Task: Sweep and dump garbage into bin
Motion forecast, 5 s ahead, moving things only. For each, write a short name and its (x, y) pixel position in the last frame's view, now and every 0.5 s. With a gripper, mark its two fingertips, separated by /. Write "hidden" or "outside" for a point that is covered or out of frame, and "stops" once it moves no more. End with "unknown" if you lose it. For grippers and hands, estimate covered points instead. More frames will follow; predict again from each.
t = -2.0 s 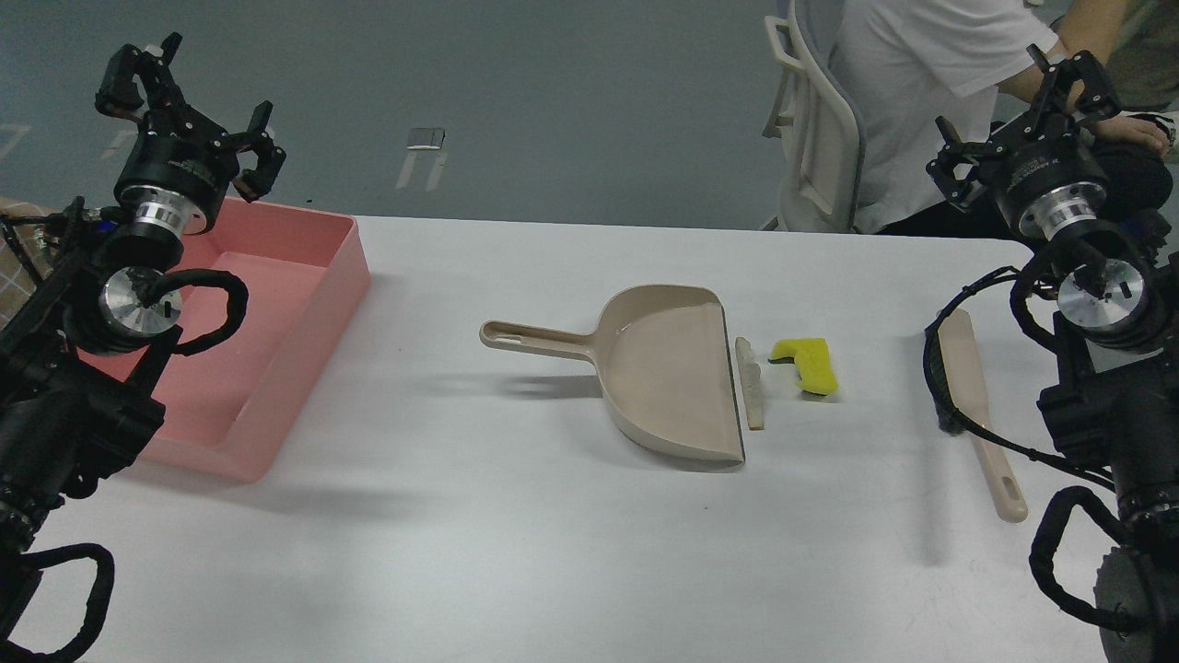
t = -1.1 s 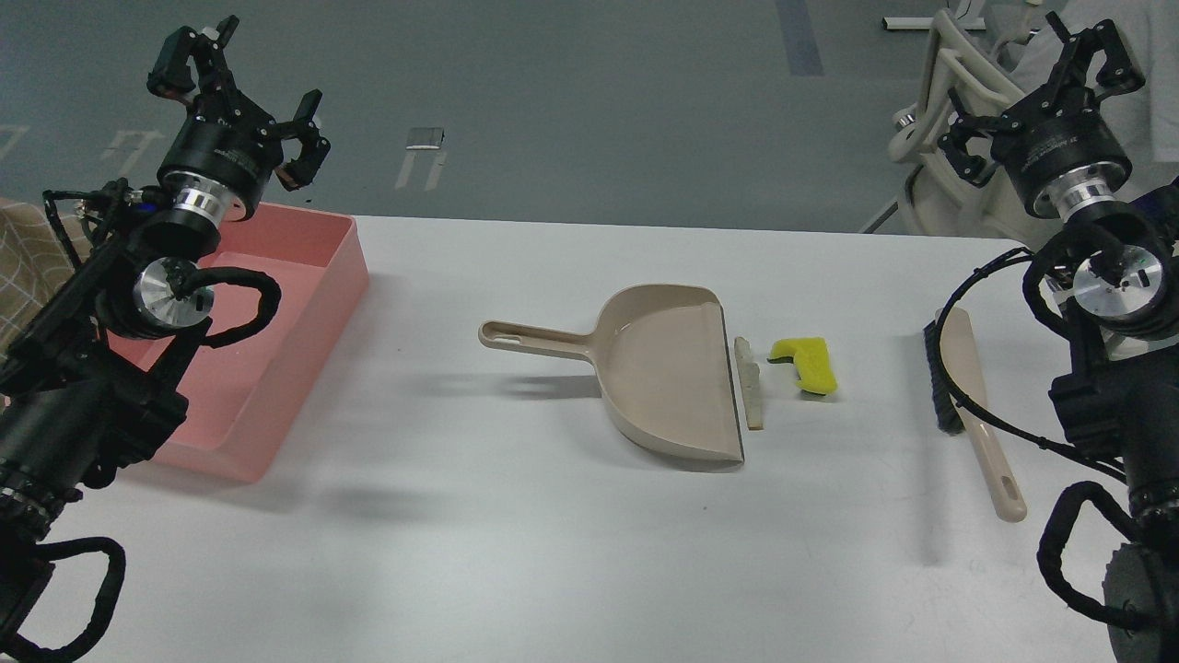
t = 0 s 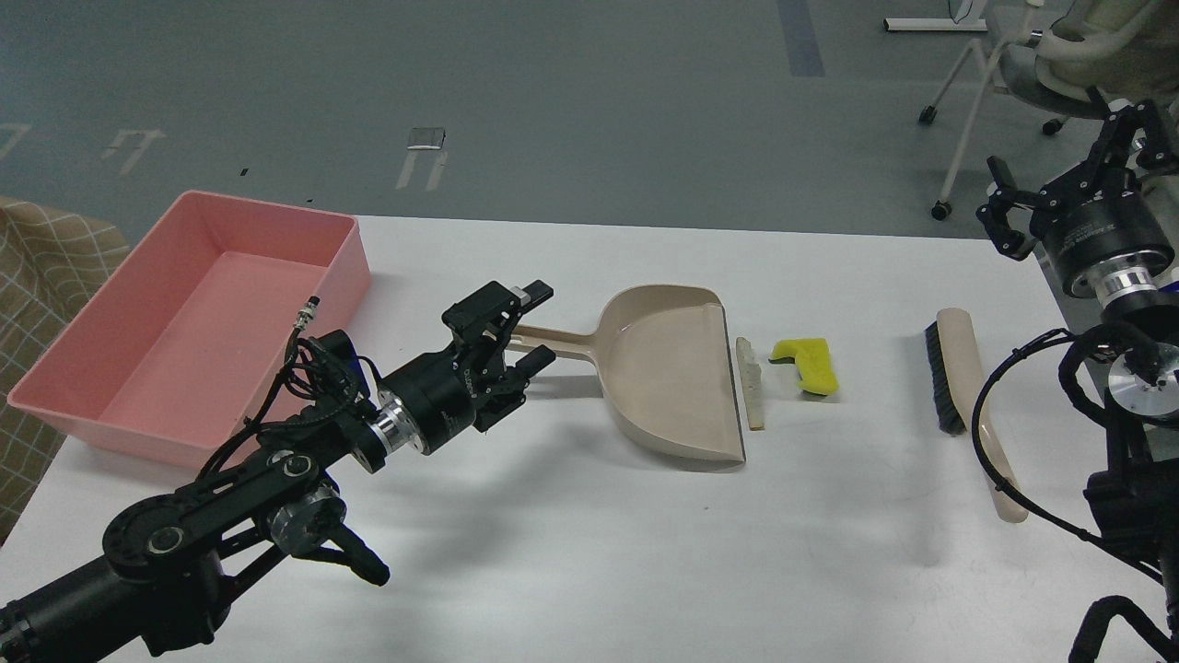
beige dustpan: (645, 368) (645, 368) (645, 368) (647, 368) (669, 348) (665, 355) (654, 355) stops
yellow sponge piece: (807, 365) (807, 365) (807, 365) (807, 365) (807, 365) (847, 350) stops
triangular bread slice: (750, 381) (750, 381) (750, 381) (750, 381) (781, 370) (823, 379) stops
robot's left gripper: (546, 289)/(550, 348) (539, 333)/(536, 388) (514, 298)/(511, 345) (526, 300)/(523, 335) (533, 315)/(533, 324) (532, 316)/(531, 320) stops
robot's right gripper: (1097, 89)/(1001, 153) (1101, 96)/(1006, 159) (1103, 103)/(1008, 166) (1101, 105)/(1006, 168) (1101, 113)/(1007, 175) (1113, 110)/(1026, 179) (1015, 242)/(1049, 289) (990, 345)/(1023, 369) (954, 392)/(989, 415) (964, 411)/(978, 419) (966, 420)/(976, 426)

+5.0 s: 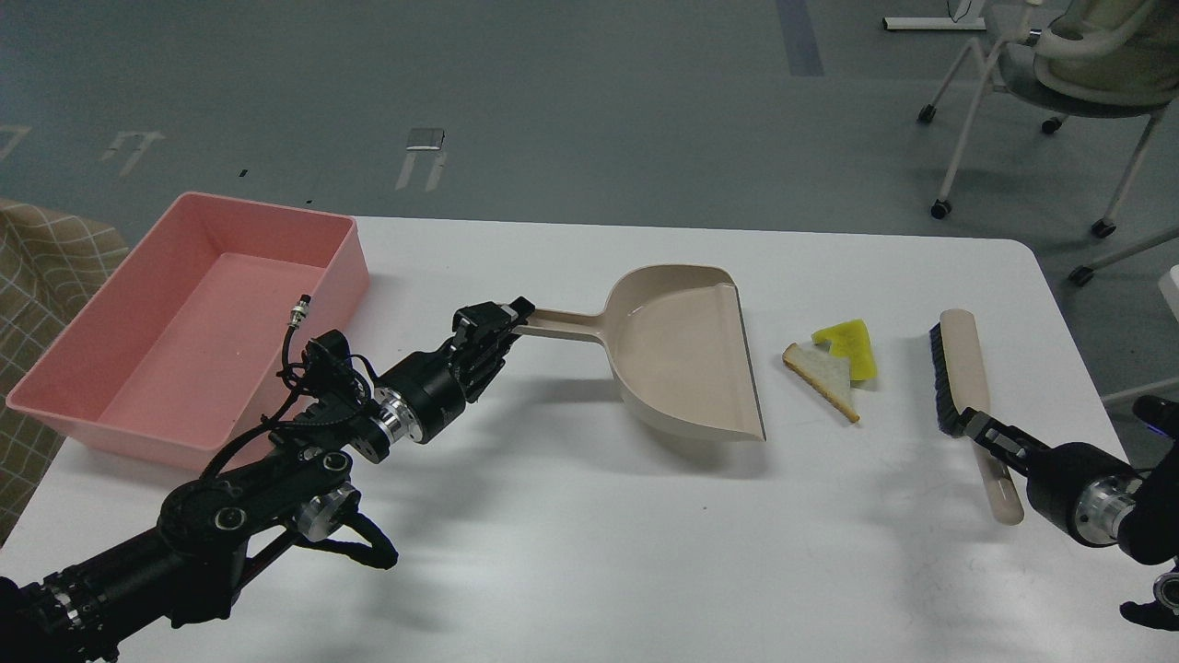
beige dustpan: (658, 348) (652, 352) (637, 363) (568, 291) (498, 220) (348, 182) (82, 208) (57, 203) (227, 80) (541, 207) (655, 348)
beige hand brush: (971, 405) (892, 414) (762, 391) (841, 377) (921, 363) (964, 358) (954, 361) (958, 354) (969, 354) (1043, 368) (996, 393)
yellow sponge piece: (847, 350) (840, 350) (695, 335) (606, 275) (517, 215) (354, 182) (89, 211) (207, 283) stops
triangular bread slice: (823, 379) (822, 379) (712, 379) (622, 320) (532, 261) (376, 230) (129, 256) (186, 314) (247, 340) stops
robot's left gripper: (526, 310)/(526, 315) (520, 315)/(519, 320) (508, 338)/(507, 342) (504, 323)/(503, 328) (436, 216)/(438, 221) (129, 199)/(133, 205) outside outside outside (367, 165)/(368, 171) (524, 310)/(523, 315)
robot's right gripper: (966, 420)/(975, 426) (867, 431)/(876, 437) (756, 407)/(766, 411) (757, 334)/(766, 340) (942, 355)/(951, 363) (956, 373)/(964, 382) (949, 374)/(956, 383) (952, 367)/(959, 376) (961, 361)/(968, 371) (1031, 378)/(1041, 388) (990, 409)/(1002, 417)

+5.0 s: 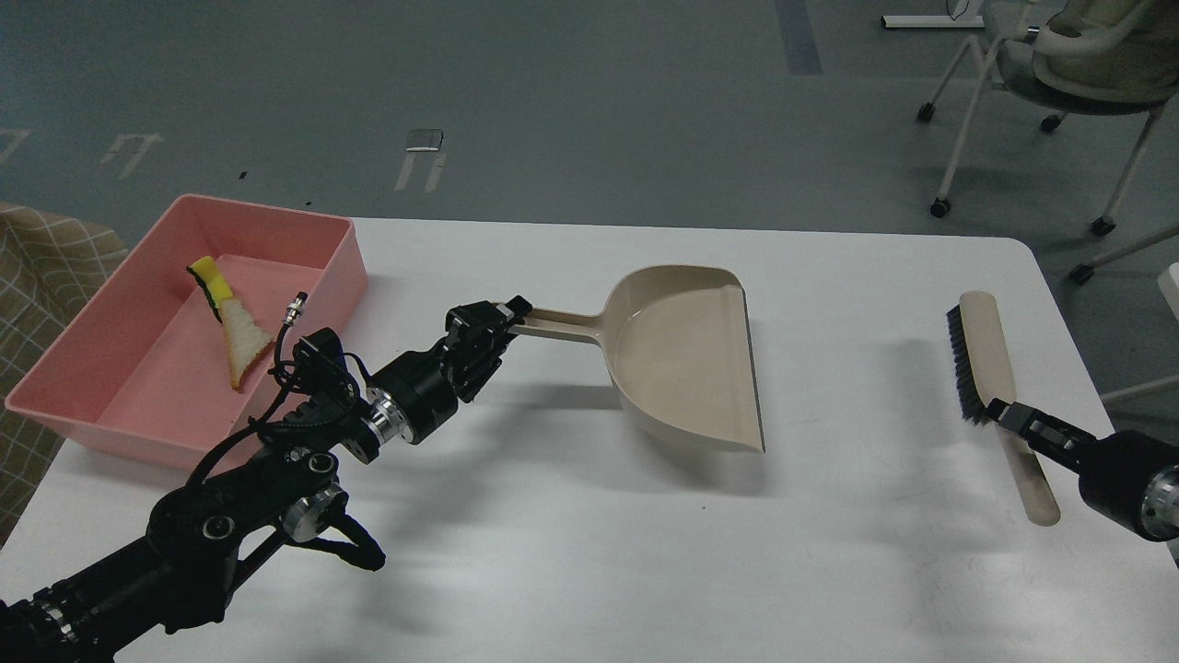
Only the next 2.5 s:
beige dustpan: (658, 352) (651, 383) stops
beige hand brush: (995, 394) (979, 409) (928, 420) stops
robot's left gripper: (524, 312)/(524, 318) (526, 323)/(520, 355) (508, 317)/(499, 364) (457, 269)/(450, 319) (349, 161)/(366, 225) (184, 37)/(253, 110)
robot's right gripper: (988, 410)/(1000, 417) (970, 421)/(988, 430) (954, 421)/(985, 438) (984, 365)/(1038, 401) (1082, 129)/(1087, 196) (1102, 51)/(1048, 133)

